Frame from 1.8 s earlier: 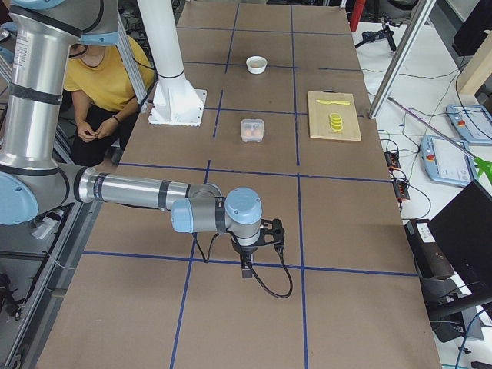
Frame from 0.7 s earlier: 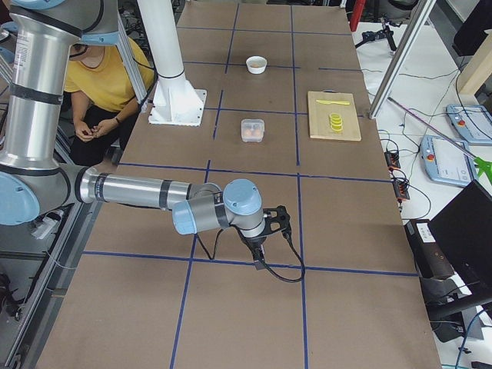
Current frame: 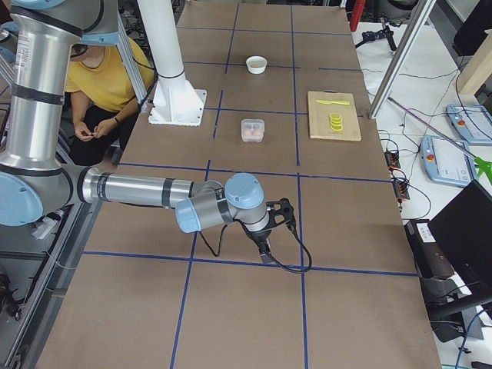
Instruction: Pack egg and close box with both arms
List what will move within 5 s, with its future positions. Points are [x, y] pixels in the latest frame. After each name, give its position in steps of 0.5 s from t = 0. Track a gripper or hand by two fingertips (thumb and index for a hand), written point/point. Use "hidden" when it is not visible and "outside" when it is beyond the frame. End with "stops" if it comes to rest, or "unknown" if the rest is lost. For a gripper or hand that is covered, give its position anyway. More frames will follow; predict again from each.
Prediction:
brown egg: [256, 65] [256, 65] [256, 65] [256, 65] [256, 65] [256, 65] [256, 65] [256, 65] [257, 64] [260, 61] [264, 57]
hand on the left: [91, 134]/[92, 138] [90, 136]/[92, 140] [91, 137]/[92, 141] [93, 139]/[93, 143] [94, 141]/[94, 145] stops
hand on the right: [95, 128]/[95, 137] [97, 132]/[98, 140] [96, 133]/[98, 140] [95, 133]/[98, 141] [95, 135]/[97, 142] [95, 136]/[97, 143] stops
robot's left gripper: outside [293, 4]/[283, 9] [284, 24]/[276, 28] [270, 44]/[266, 47] [263, 55]/[260, 59] [258, 60]/[256, 64] [255, 63]/[252, 67] [255, 65]/[253, 69] [256, 67]/[253, 71] [256, 68]/[254, 71] [259, 63]/[256, 67]

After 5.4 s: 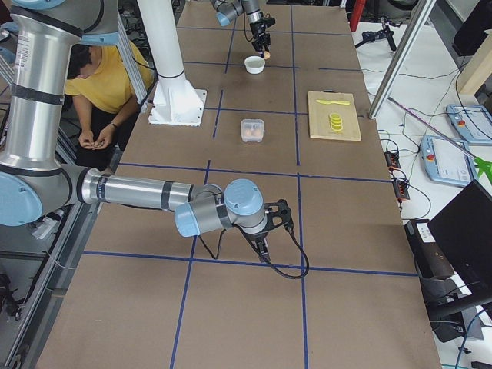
brown egg: [266, 55] [268, 61] [270, 68] [258, 93] [255, 109] [252, 117] [250, 124] [248, 128] stops
robot's left gripper: [266, 56]/[262, 59] [275, 60]/[269, 62] [272, 72]/[264, 73] [261, 97]/[253, 99] [258, 113]/[250, 115] [256, 119]/[248, 122] [255, 120]/[246, 123] [257, 118]/[243, 122] [264, 112]/[247, 116] [280, 91]/[266, 97] [303, 48]/[291, 57]

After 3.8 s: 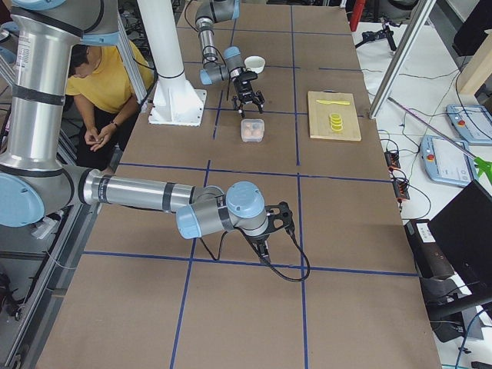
robot's left gripper: [260, 114]/[244, 119] [275, 100]/[260, 105] [295, 63]/[282, 71] [311, 19]/[301, 29] outside/[300, 8] outside outside stops
robot's right gripper: [259, 231]/[266, 257] [259, 232]/[265, 258] [258, 233]/[264, 259] [258, 234]/[264, 260] [258, 233]/[264, 259] [264, 227]/[268, 253] [265, 199]/[267, 223] [257, 178]/[258, 195] [259, 153]/[259, 153] [259, 126]/[259, 126] [261, 122]/[261, 122]

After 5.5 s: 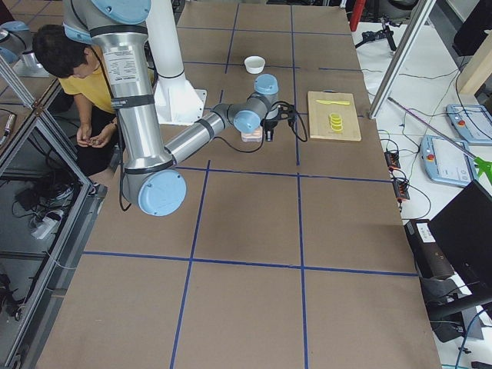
hand on the right: [91, 138]/[91, 145] [91, 135]/[90, 142] [90, 131]/[89, 138] [91, 130]/[90, 138] [93, 130]/[91, 139] [94, 130]/[91, 140] [93, 129]/[91, 139] [91, 127]/[91, 137] [89, 125]/[91, 135] [91, 127]/[90, 136] [93, 128]/[89, 136]
robot's right gripper: [269, 140]/[269, 140] [272, 179]/[273, 181] [271, 211]/[276, 228] [255, 232]/[257, 257] [246, 237]/[245, 264] stops

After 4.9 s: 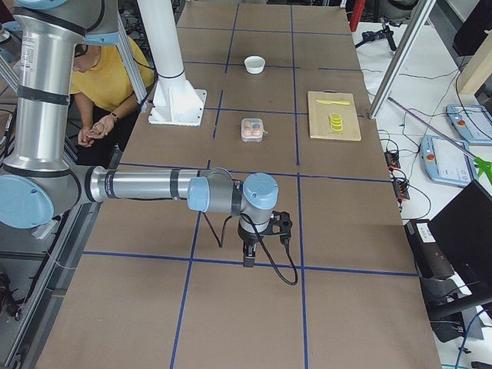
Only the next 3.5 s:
hand on the left: [94, 136]/[93, 143] [95, 134]/[93, 143] [95, 134]/[94, 142] [95, 135]/[94, 143] [97, 133]/[96, 140] [102, 126]/[102, 134] stops
hand on the right: [93, 128]/[89, 136] [91, 127]/[89, 134] [90, 125]/[90, 133] [90, 125]/[94, 132] [93, 124]/[98, 131] [98, 122]/[101, 130] [103, 121]/[104, 129] [106, 121]/[106, 128]

